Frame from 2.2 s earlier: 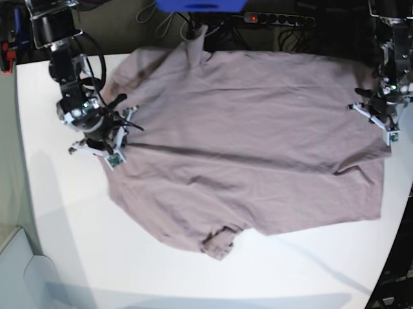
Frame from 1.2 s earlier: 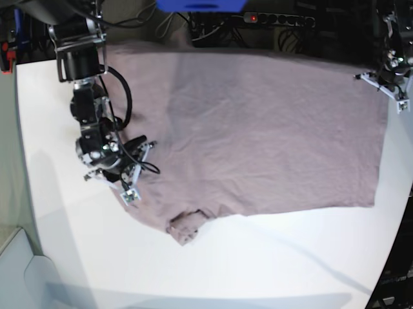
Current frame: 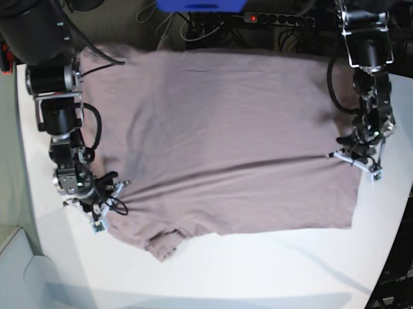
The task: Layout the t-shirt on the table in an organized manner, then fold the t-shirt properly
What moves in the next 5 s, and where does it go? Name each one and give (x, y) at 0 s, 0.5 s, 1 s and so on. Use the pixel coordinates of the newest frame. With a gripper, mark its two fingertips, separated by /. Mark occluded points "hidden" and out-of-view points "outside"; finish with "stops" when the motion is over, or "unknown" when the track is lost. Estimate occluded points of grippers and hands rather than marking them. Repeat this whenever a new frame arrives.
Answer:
mauve t-shirt: (218, 143) (213, 147) (213, 147) (206, 159) (200, 167) (196, 165) (193, 164) (192, 164) (192, 163) stops
robot's left gripper: (347, 156)/(347, 156) (345, 182)/(345, 182) (352, 135)/(352, 136) (359, 150)/(359, 150) (338, 156)/(337, 156) (327, 138)/(327, 138) (347, 130)/(347, 130) (345, 100)/(345, 100) (355, 98)/(335, 101) (355, 90)/(335, 93) (349, 94)/(343, 95)
robot's right gripper: (115, 204)/(107, 206) (76, 221)/(68, 223) (99, 146)/(91, 149) (99, 178)/(91, 179) (79, 175)/(72, 176) (77, 163)/(69, 166) (88, 151)/(80, 154) (102, 105)/(88, 112) (97, 104)/(78, 111) (97, 99)/(79, 106) (91, 101)/(73, 107)

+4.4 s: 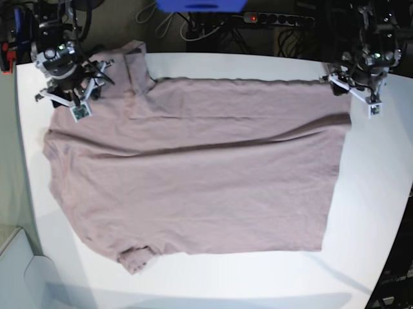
mauve t-shirt: (192, 163) (195, 162) (197, 161) (197, 161) (197, 161) (197, 161) (197, 162) (196, 177) (195, 192) (195, 190) (195, 185)
robot's left gripper: (354, 89)/(335, 92) (354, 92)/(338, 95) (346, 94)/(345, 95) (346, 95)/(345, 95) (346, 95)/(345, 95) (346, 95)/(345, 95) (348, 120)/(347, 120) (352, 149)/(351, 149) (356, 167)/(355, 167) (368, 191)/(367, 192) (359, 157)/(358, 157)
robot's right gripper: (97, 99)/(79, 107) (94, 100)/(76, 107) (98, 91)/(78, 98) (110, 66)/(91, 72) (111, 61)/(92, 66) (105, 72)/(104, 72) (96, 97)/(95, 98) (71, 137)/(70, 137) (70, 152)/(68, 152) (66, 158)/(65, 158) (87, 132)/(85, 133)

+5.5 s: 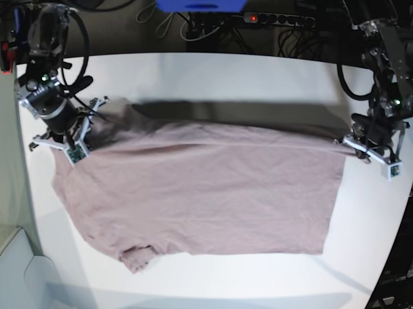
mauve t-shirt: (195, 187) (195, 186) (195, 190) (194, 189) (192, 182) (192, 173) (192, 162) (193, 166) (193, 171) (194, 171) (194, 161)
robot's left gripper: (360, 155)/(359, 155) (360, 160)/(359, 160) (349, 165)/(348, 165) (349, 176)/(348, 176) (343, 136)/(342, 136) (344, 113)/(343, 113) (339, 101)/(338, 101) (362, 133)/(361, 133) (366, 144)/(366, 144) (349, 116)/(348, 116) (344, 110)/(343, 110)
robot's right gripper: (90, 149)/(88, 150) (93, 160)/(91, 161) (101, 166)/(100, 167) (74, 156)/(73, 157) (74, 135)/(73, 136) (70, 113)/(69, 114) (79, 99)/(79, 101) (75, 116)/(74, 118) (74, 130)/(73, 131) (71, 116)/(70, 118) (92, 74)/(91, 76)

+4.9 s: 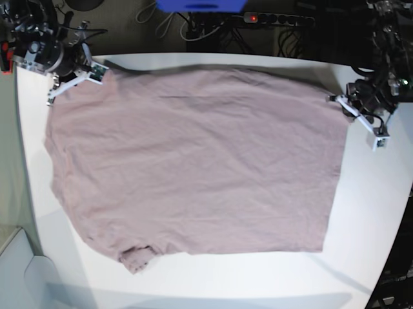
mauve t-shirt: (194, 161) (194, 160) (195, 171) (195, 175) (195, 177) stops
robot's left gripper: (346, 111)/(345, 111) (345, 109)/(344, 109) (362, 118)/(361, 118) (363, 129)/(362, 129) (355, 152)/(354, 152) (349, 147)/(348, 147) (349, 144)/(349, 144) (351, 155)/(350, 156) (351, 154)/(350, 155) (357, 151)/(346, 158) (361, 160)/(349, 167)
robot's right gripper: (92, 74)/(91, 76) (91, 72)/(90, 73) (76, 103)/(76, 105) (85, 123)/(85, 124) (85, 144)/(85, 145) (83, 142)/(82, 143) (91, 139)/(90, 141) (91, 140)/(90, 141) (91, 139)/(89, 142) (87, 141)/(76, 153) (70, 159)/(56, 167)

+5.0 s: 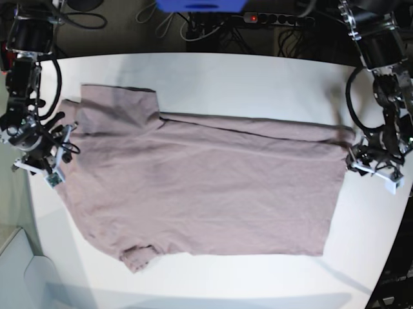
robot's left gripper: (361, 160)/(349, 167) (367, 136)/(353, 142) (368, 126)/(351, 132) (368, 126)/(351, 132) (371, 138)/(354, 145) (359, 142)/(342, 147) (352, 138)/(342, 141) (351, 139)/(350, 139) stops
robot's right gripper: (70, 159)/(56, 167) (76, 151)/(62, 159) (82, 150)/(68, 158) (82, 146)/(68, 154) (82, 147)/(68, 154) (82, 146)/(69, 154) (82, 143)/(68, 151) (63, 122)/(45, 130) (70, 114)/(51, 124) (80, 102)/(62, 111) (76, 102)/(67, 106)

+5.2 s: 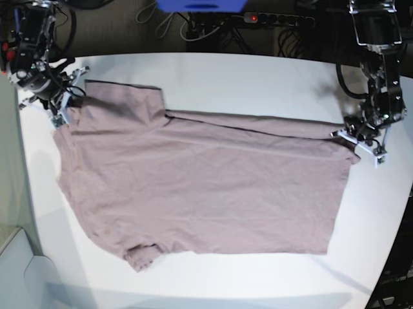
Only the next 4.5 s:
mauve t-shirt: (199, 178) (200, 176) (201, 174) (201, 173) (201, 167) (201, 167) (201, 167) (201, 168) (203, 170) (205, 171)
robot's left gripper: (351, 139)/(349, 139) (360, 143)/(359, 144) (359, 141)/(358, 141) (358, 136)/(357, 137) (358, 134)/(357, 134) (358, 132)/(357, 132) (358, 132)/(357, 132) (358, 132)/(357, 132) (358, 129)/(356, 129) (357, 127)/(356, 127)
robot's right gripper: (70, 104)/(69, 104) (59, 110)/(58, 110) (62, 105)/(60, 106) (66, 105)/(51, 111) (58, 94)/(42, 100) (88, 84)/(71, 90) (106, 74)/(89, 80) (104, 79)/(102, 79) (84, 122)/(83, 122) (85, 157)/(83, 157)

